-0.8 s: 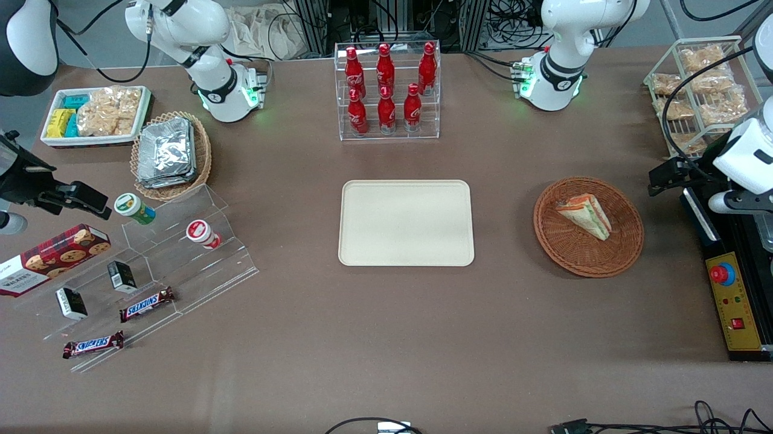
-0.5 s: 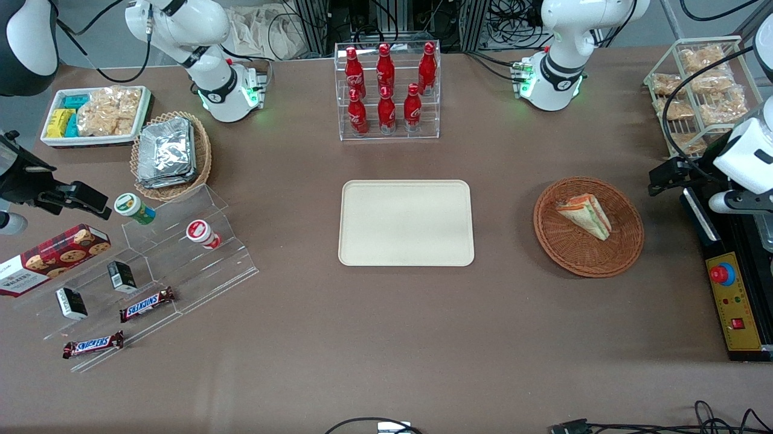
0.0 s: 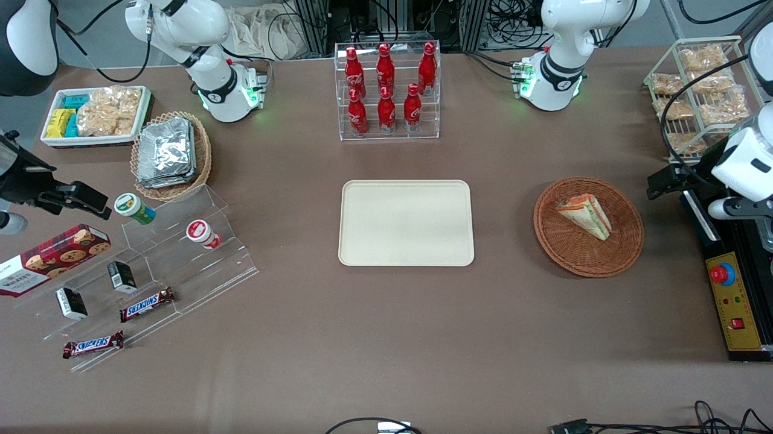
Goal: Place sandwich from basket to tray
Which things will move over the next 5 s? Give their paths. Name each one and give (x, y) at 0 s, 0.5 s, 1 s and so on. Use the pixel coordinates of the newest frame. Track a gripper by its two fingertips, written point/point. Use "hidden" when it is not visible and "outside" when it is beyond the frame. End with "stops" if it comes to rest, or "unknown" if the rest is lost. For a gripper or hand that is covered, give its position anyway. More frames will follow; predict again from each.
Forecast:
wrapped triangular sandwich: (586, 216) (586, 216) (586, 216) (586, 216) (586, 216) (586, 216) (586, 216) (584, 216) (591, 217) (601, 218) (593, 217)
gripper: (651, 196)/(699, 194) (632, 200)/(672, 190) (615, 197)/(648, 183) (606, 202)/(635, 186) (593, 207)/(619, 190) (584, 215)/(608, 199) (577, 217)/(600, 201) (579, 215)/(589, 208) (575, 215)/(581, 212) (602, 210)/(611, 208) (590, 205)/(600, 206)

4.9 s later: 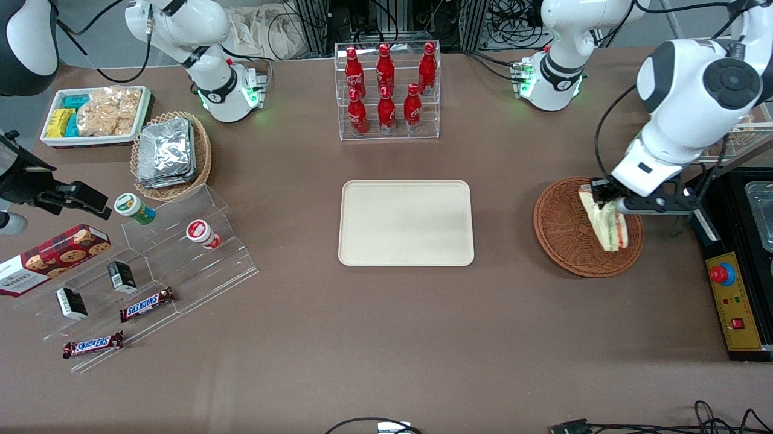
wrapped triangular sandwich: (605, 218) (553, 213) (496, 210) (462, 214) (453, 218) (449, 220) stops
gripper: (599, 206)/(609, 207) (554, 199)/(563, 201) (488, 190)/(497, 192) (458, 194)/(466, 197) (444, 200)/(451, 202) (443, 207)/(450, 209) (442, 211)/(449, 213) (438, 210)/(450, 213) (430, 213)/(461, 218) (466, 238)/(501, 235) (490, 254)/(526, 246)

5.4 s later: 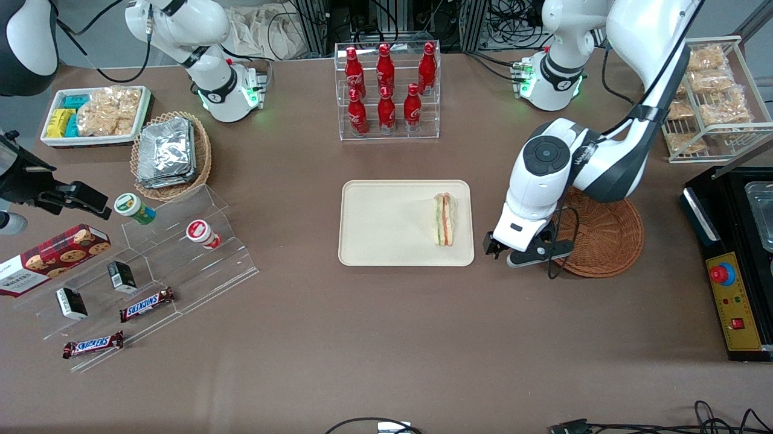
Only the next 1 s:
gripper: (496, 257)/(532, 248) (524, 255)/(562, 247) (575, 239)/(616, 234)

